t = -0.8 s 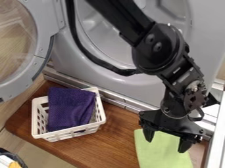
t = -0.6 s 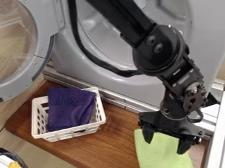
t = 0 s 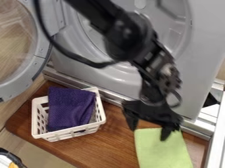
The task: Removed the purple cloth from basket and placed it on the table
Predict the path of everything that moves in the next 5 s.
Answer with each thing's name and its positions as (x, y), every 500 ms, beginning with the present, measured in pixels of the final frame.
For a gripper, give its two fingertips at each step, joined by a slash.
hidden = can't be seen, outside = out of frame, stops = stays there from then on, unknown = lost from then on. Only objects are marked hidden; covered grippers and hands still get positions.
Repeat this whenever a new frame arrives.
purple cloth: (69, 108) (69, 108) (69, 108) (69, 108) (70, 109) (70, 110) (68, 107) (73, 100) (105, 102) (142, 113) (160, 134)
black robot gripper: (133, 130)/(162, 141) (103, 113)/(132, 120) (76, 102)/(103, 106) (63, 106)/(88, 108) (65, 113)/(84, 114) (68, 120)/(80, 121) (67, 117)/(76, 119) (71, 107)/(81, 109) (102, 111)/(113, 114) (138, 124)/(150, 128) (158, 144)/(168, 146)

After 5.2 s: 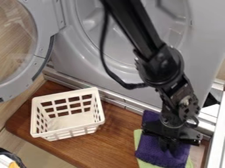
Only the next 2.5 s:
black robot gripper: (164, 150)/(173, 153) (158, 152)/(176, 157) (152, 146)/(182, 154) (152, 135)/(185, 143) (144, 119)/(181, 124) (144, 119)/(181, 124)

